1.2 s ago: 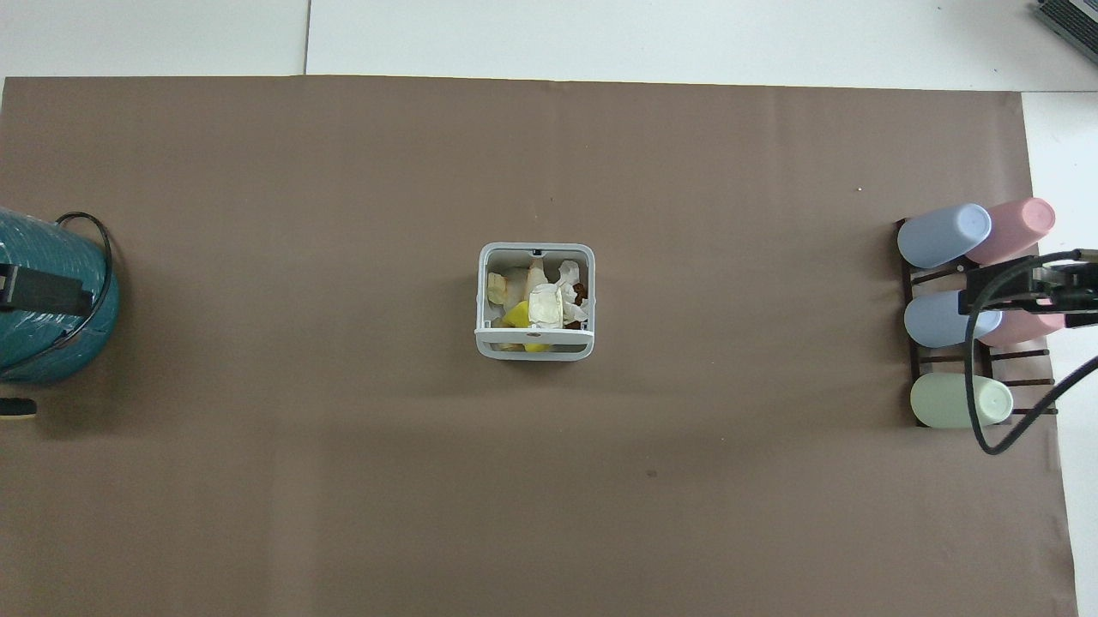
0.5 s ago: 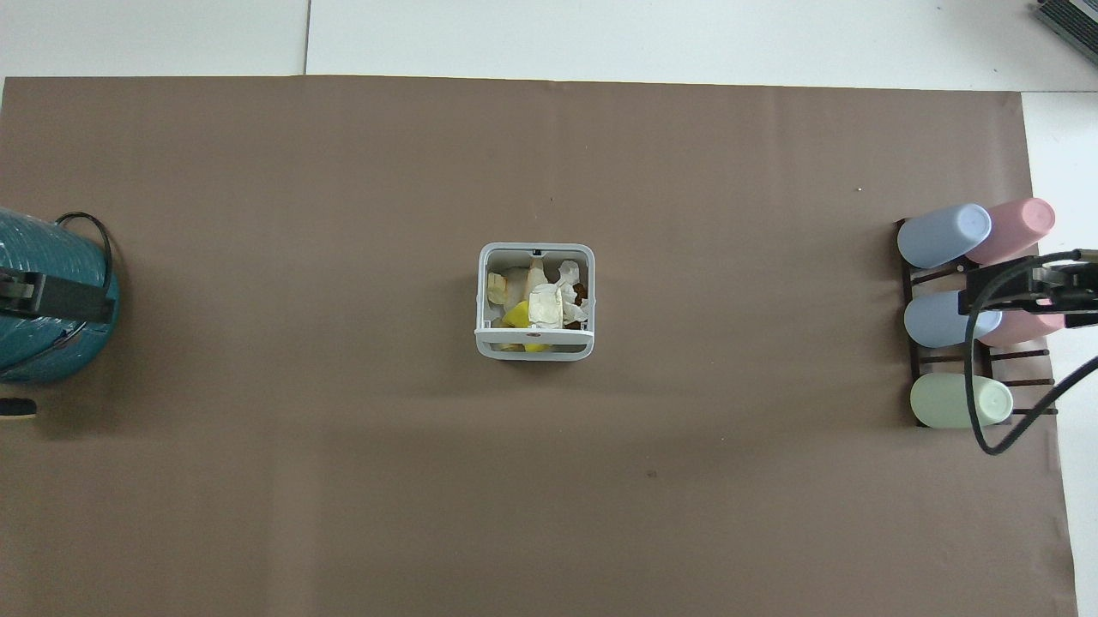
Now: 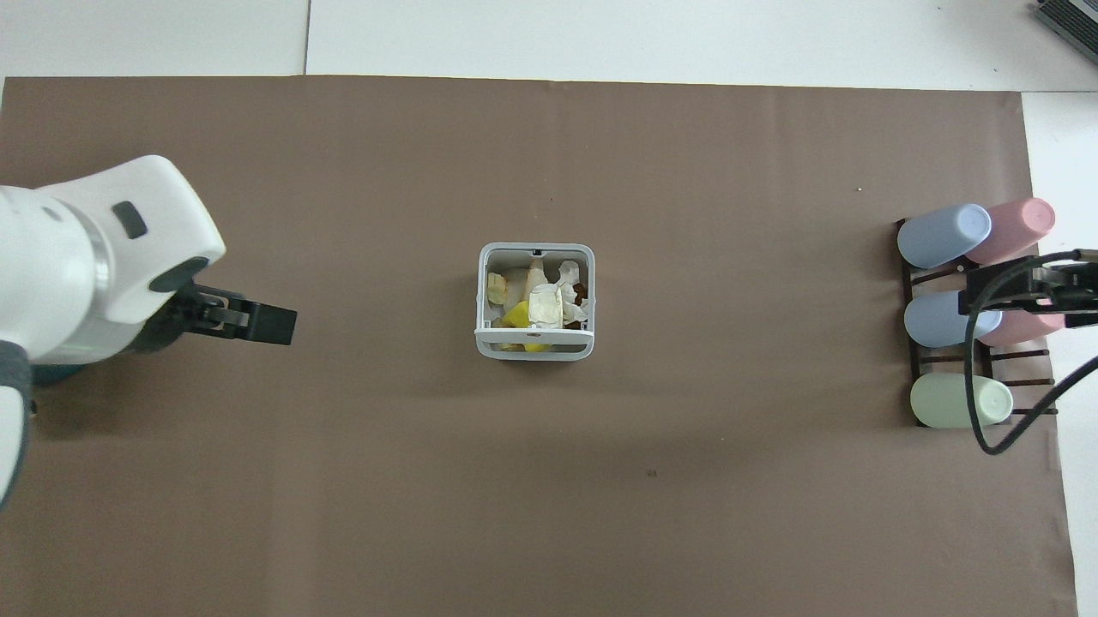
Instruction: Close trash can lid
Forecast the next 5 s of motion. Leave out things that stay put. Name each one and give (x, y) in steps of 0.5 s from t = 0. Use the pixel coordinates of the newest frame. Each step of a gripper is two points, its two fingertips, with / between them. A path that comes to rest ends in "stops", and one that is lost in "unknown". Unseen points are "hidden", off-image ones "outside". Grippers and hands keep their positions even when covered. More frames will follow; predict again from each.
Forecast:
white trash can lid: (535, 338) (535, 338) (535, 338) (535, 338) (535, 327) (535, 309) (535, 301) stops
robot's left gripper: (272, 321)/(174, 301) (458, 385)/(381, 375) (488, 396)/(486, 395) (533, 361)/(533, 361) (538, 309)/(537, 309) (538, 281)/(537, 281) (552, 269)/(551, 269) (551, 259)/(551, 259) (520, 280)/(519, 280) (438, 286)/(397, 287) (290, 286)/(207, 290)

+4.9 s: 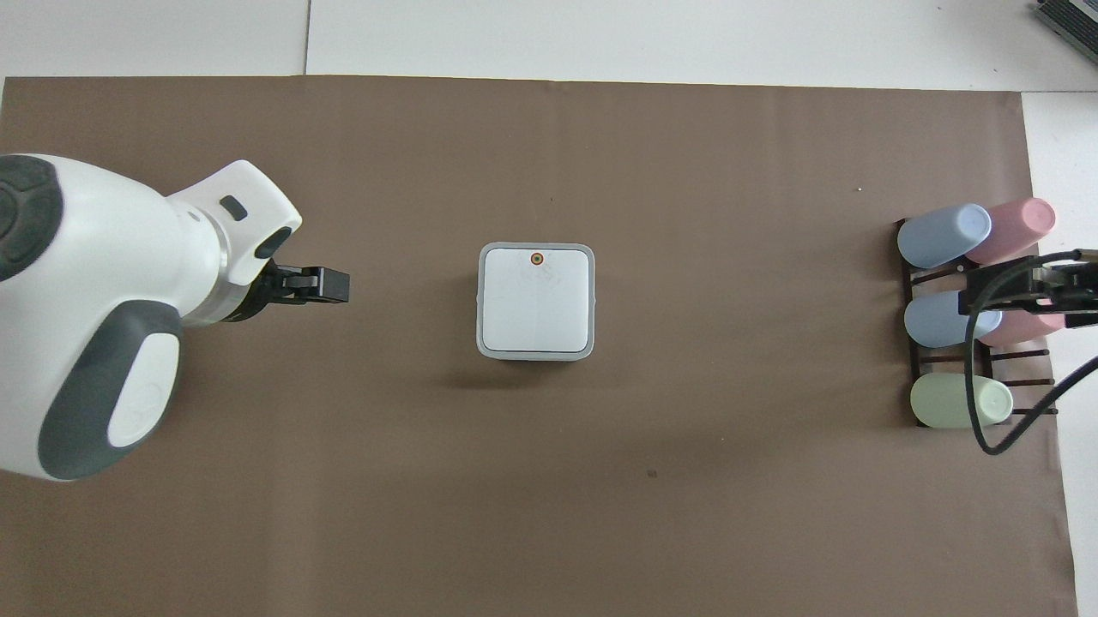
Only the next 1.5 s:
robot's left gripper: (329, 291)/(248, 291) (189, 280)/(95, 283) (116, 274)/(13, 274) (80, 307)/outside

